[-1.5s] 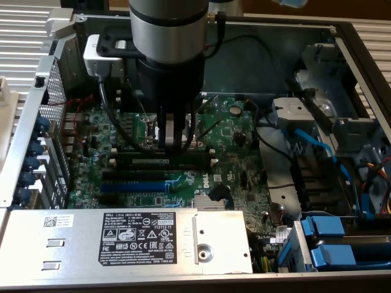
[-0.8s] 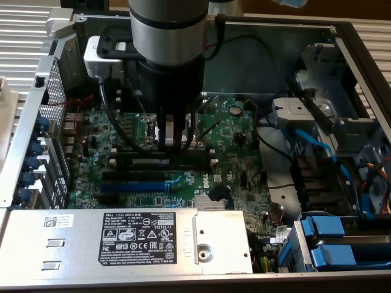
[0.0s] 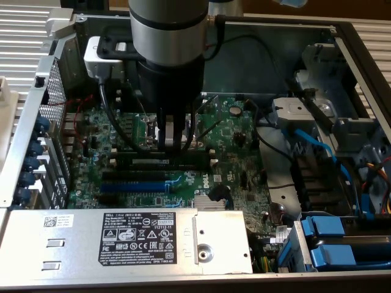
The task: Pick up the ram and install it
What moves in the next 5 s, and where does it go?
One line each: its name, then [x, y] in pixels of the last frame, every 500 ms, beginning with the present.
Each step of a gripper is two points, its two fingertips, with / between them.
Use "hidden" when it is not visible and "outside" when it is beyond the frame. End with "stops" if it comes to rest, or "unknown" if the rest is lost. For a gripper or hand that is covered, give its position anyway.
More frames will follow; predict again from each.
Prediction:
gripper: [172, 152]/[172, 152] [173, 152]/[173, 152] [172, 153]/[172, 153] [172, 153]/[172, 153] [172, 153]/[172, 153] [172, 153]/[172, 153] [172, 152]/[171, 152] [171, 148]/[171, 148] [167, 147]/[167, 147] [161, 146]/[161, 147] [155, 146]/[155, 146]

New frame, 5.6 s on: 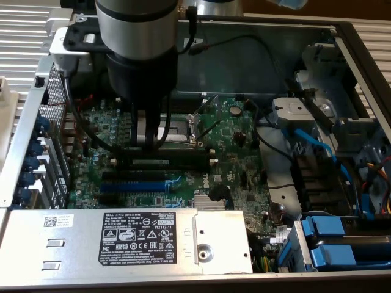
gripper: [149, 147]/[149, 147] [144, 147]/[144, 147] [143, 148]/[143, 148] [142, 148]/[142, 148] [142, 149]/[141, 149] [141, 149]/[141, 149] [141, 149]/[141, 149] stops

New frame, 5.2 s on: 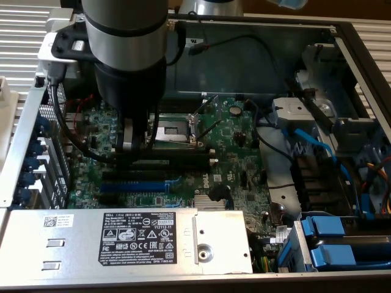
gripper: [137, 150]/[137, 150] [137, 152]/[137, 153] [137, 152]/[137, 153] [137, 153]/[137, 153] [137, 154]/[137, 154] [137, 154]/[137, 155] [137, 155]/[137, 155] [137, 155]/[137, 155] [137, 156]/[137, 156] [137, 151]/[136, 152] [145, 148]/[145, 148]

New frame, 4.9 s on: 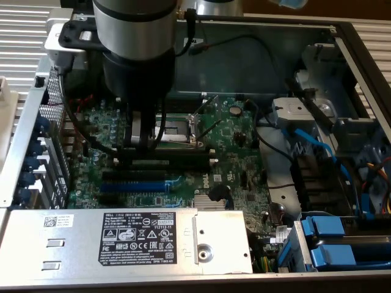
gripper: [142, 148]/[142, 148] [166, 147]/[166, 147] [184, 147]/[184, 147] [195, 147]/[195, 147] [198, 148]/[198, 149] [198, 150]/[198, 150] stops

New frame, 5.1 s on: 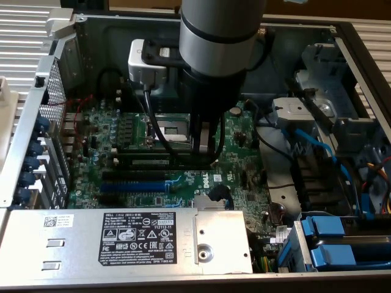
gripper: [198, 153]/[198, 153] [198, 153]/[198, 154] [197, 153]/[197, 154] [197, 154]/[197, 154] [197, 154]/[197, 155] [196, 154]/[196, 155] [197, 151]/[197, 151] [198, 143]/[198, 143] [198, 135]/[198, 135] [195, 127]/[195, 127] [190, 112]/[190, 113]

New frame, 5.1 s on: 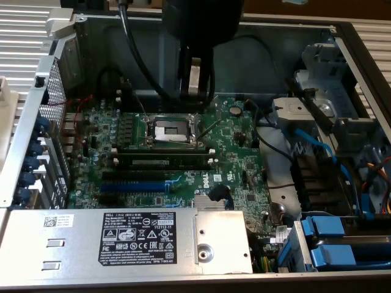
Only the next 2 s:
gripper: [189, 110]/[189, 111] [184, 99]/[184, 99] [180, 92]/[180, 92] [176, 84]/[176, 84] [175, 80]/[175, 81]

